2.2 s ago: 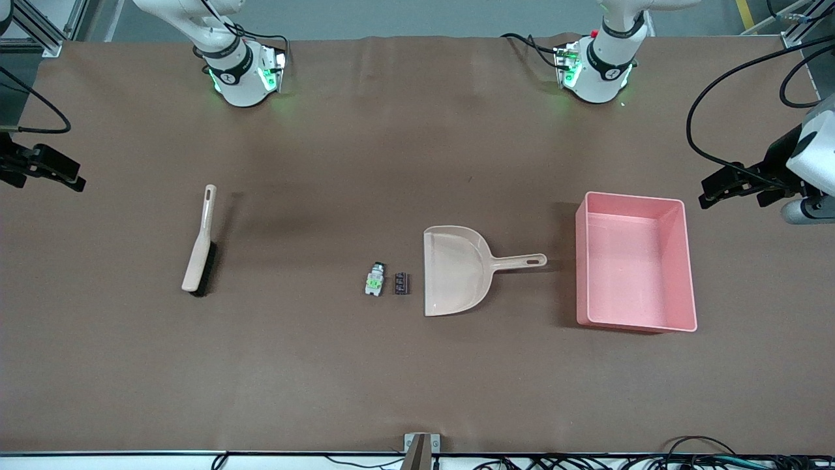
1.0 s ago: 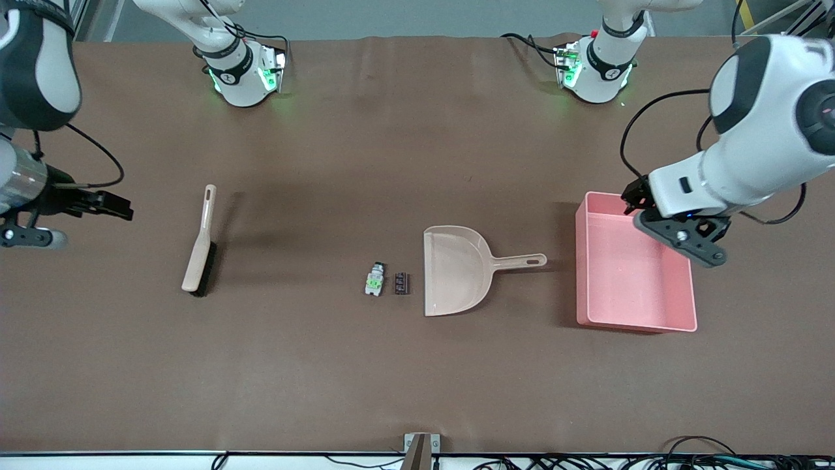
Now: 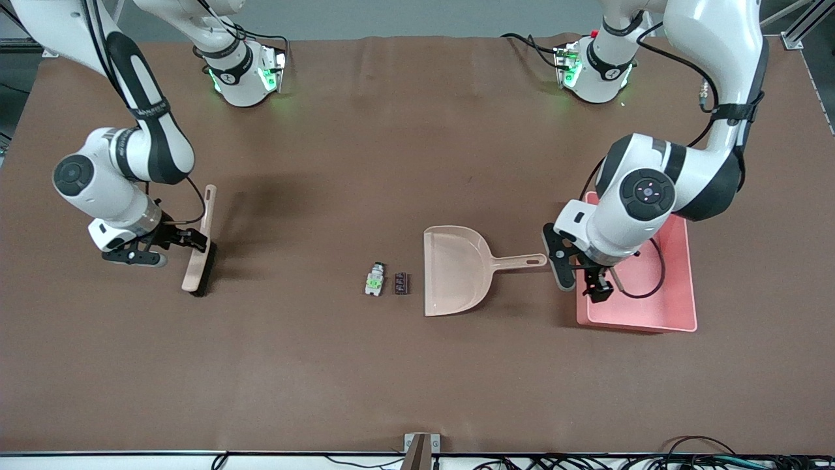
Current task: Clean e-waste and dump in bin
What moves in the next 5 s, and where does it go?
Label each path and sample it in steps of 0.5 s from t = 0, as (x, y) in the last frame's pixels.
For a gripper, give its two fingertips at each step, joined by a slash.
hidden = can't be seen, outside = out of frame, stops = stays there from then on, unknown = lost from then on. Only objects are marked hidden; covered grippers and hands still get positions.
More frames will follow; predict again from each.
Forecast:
beige hand brush: (201, 247) (201, 247) (201, 247) (205, 246) (222, 245) (270, 243) (319, 240) (351, 250) (378, 248) (399, 246) (420, 243)
green and white electronic part: (374, 279) (374, 279) (374, 279) (374, 279) (374, 279) (374, 279) (374, 279) (374, 279) (391, 278) (415, 276) (438, 274)
small black electronic part: (402, 283) (402, 283) (402, 283) (402, 283) (402, 283) (402, 283) (402, 283) (402, 283) (407, 283) (429, 287) (452, 291)
robot's left gripper: (572, 254)/(586, 292) (549, 248)/(556, 286) (523, 243)/(529, 279) (511, 246)/(518, 280) (498, 246)/(504, 279) (494, 249)/(500, 281) (496, 255)/(501, 277) stops
robot's right gripper: (168, 246)/(202, 249) (180, 251)/(212, 253) (188, 251)/(211, 253) (194, 251)/(208, 253) (207, 253)/(222, 253) (254, 253)/(270, 253) (313, 245)/(328, 246) (345, 256)/(360, 257) (372, 256)/(387, 256) (394, 252)/(409, 251) (413, 250)/(428, 249)

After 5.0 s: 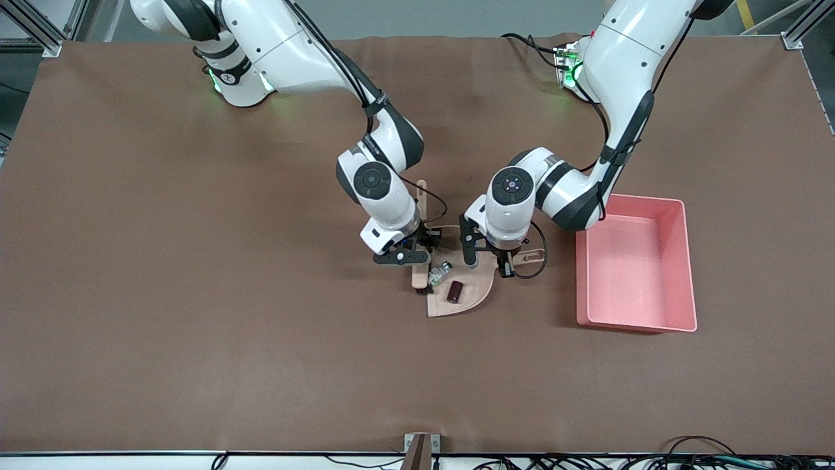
beige hand brush: (421, 243) (433, 238) (421, 241) (371, 247) (303, 247) (235, 248) (194, 246) stops
beige dustpan: (466, 269) (468, 268) (470, 268) (482, 269) (511, 273) (539, 276) (581, 265) (646, 237) (686, 224) (687, 226) (668, 230)
green and white electronic part: (440, 274) (450, 269) (451, 269) (464, 270) (493, 273) (522, 277) (562, 266) (623, 240) (661, 229) (639, 244) (608, 261)
small black electronic part: (454, 291) (471, 295) (474, 294) (485, 294) (510, 296) (535, 297) (581, 294) (648, 274) (680, 263) (653, 273) (616, 288)
robot's left gripper: (498, 258)/(501, 271) (500, 258)/(502, 270) (501, 257)/(504, 269) (505, 260)/(508, 272) (509, 261)/(513, 273) (564, 266)/(570, 279) (617, 247)/(622, 261) (700, 217)/(705, 231) (731, 207)/(736, 221) stops
robot's right gripper: (415, 249)/(430, 248) (428, 243)/(443, 243) (422, 244)/(437, 245) (363, 266)/(379, 268) (259, 273)/(276, 275) (209, 261)/(225, 262) (185, 251)/(200, 252) (185, 248)/(200, 248) (185, 248)/(203, 249) (162, 260)/(196, 261) (123, 253)/(163, 253)

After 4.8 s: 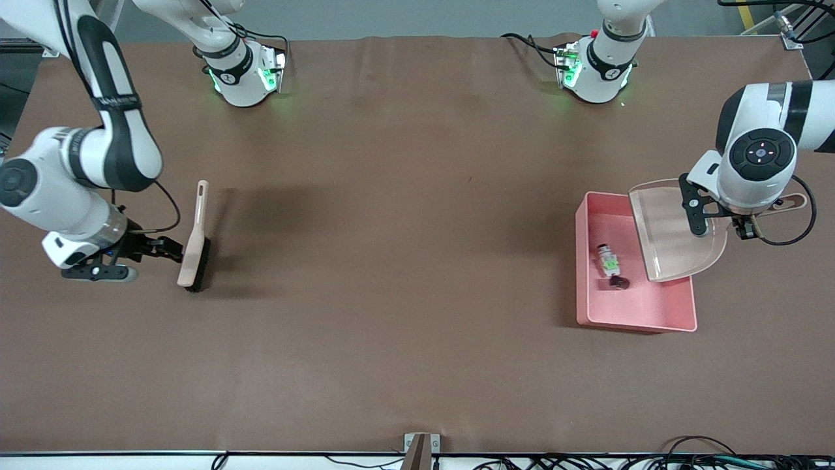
beige dustpan: (686, 227) (629, 237) (530, 249) (479, 264) stops
small black electronic part: (620, 282) (609, 300) (607, 314) stops
robot's left gripper: (733, 209)/(737, 223) (703, 218)/(707, 232) (547, 241)/(548, 254) (514, 262)/(514, 274) (514, 262)/(514, 274) (510, 255)/(515, 281) (573, 214)/(601, 252) (631, 188)/(684, 210) (686, 203)/(742, 219) (700, 212)/(756, 232) (700, 209)/(752, 214)
robot's right gripper: (140, 258)/(177, 258) (86, 233)/(130, 234) (22, 190)/(75, 190) outside/(54, 179) (3, 178)/(61, 179) (6, 170)/(63, 171) stops

